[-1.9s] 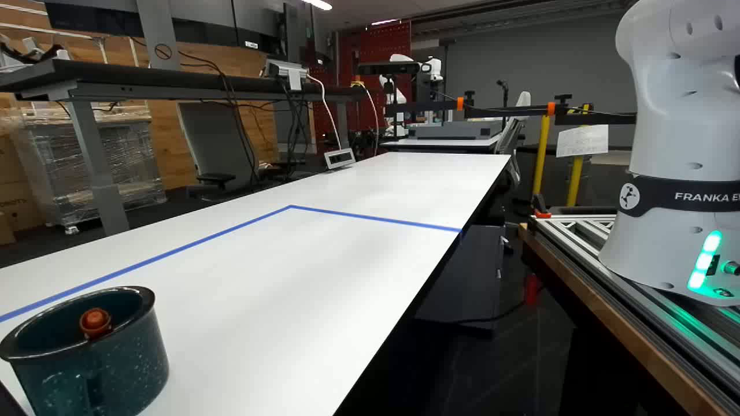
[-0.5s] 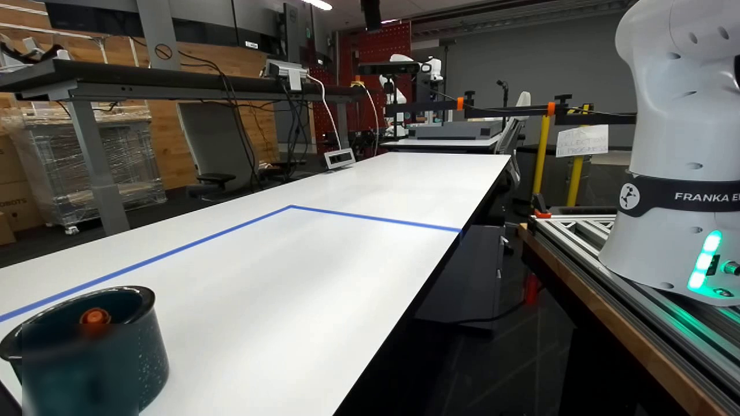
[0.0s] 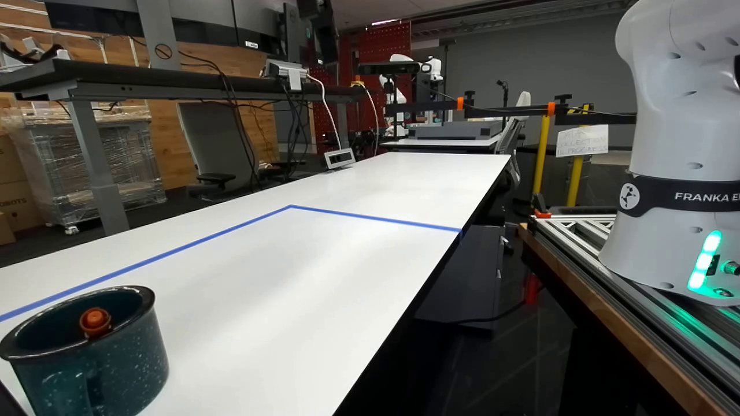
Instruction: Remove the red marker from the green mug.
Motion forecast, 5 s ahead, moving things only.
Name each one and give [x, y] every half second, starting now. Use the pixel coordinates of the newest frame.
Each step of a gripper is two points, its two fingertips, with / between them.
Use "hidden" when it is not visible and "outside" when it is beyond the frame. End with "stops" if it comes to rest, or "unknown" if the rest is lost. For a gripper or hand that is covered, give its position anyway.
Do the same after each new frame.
gripper: [332, 63]/[313, 22] [291, 75]/[242, 25] [269, 101]/[194, 63] [261, 126]/[177, 102] [264, 139]/[182, 121] [241, 166]/[147, 155] [189, 199]/[71, 196] [169, 226]/[45, 234] [148, 256]/[38, 271] [131, 282]/[42, 298] [125, 301]/[44, 320]

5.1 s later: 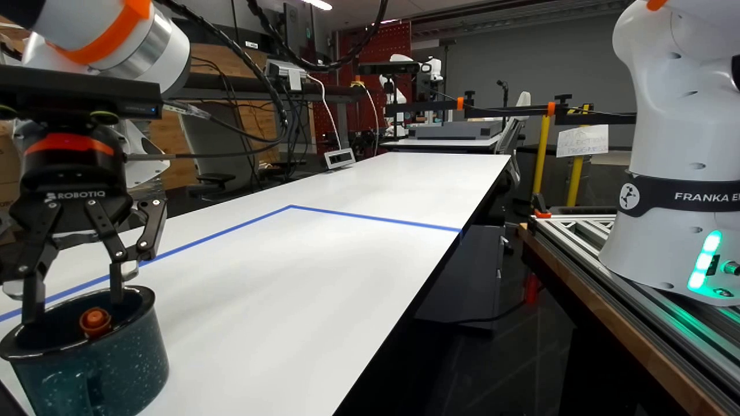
red marker: [102, 343] [102, 343] [88, 346] [81, 327] [67, 260] [112, 220] [174, 235] [201, 253] [227, 271] [242, 280] [248, 284]
gripper: [121, 305]/[43, 323] [122, 314]/[44, 335] [101, 328]/[64, 338] [93, 316]/[63, 325] [68, 235]/[34, 240] [124, 191]/[97, 194] [189, 224]/[170, 227] [239, 244]/[224, 247] [251, 273]/[237, 276] [256, 286]/[232, 292] [264, 248]/[205, 260]

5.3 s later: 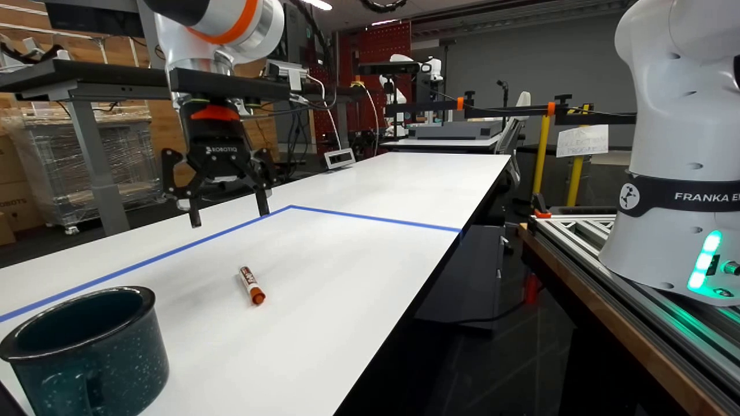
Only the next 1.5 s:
gripper: [264, 216]/[202, 227] [248, 176]/[190, 186] [250, 148]/[197, 157] [264, 134]/[223, 147]

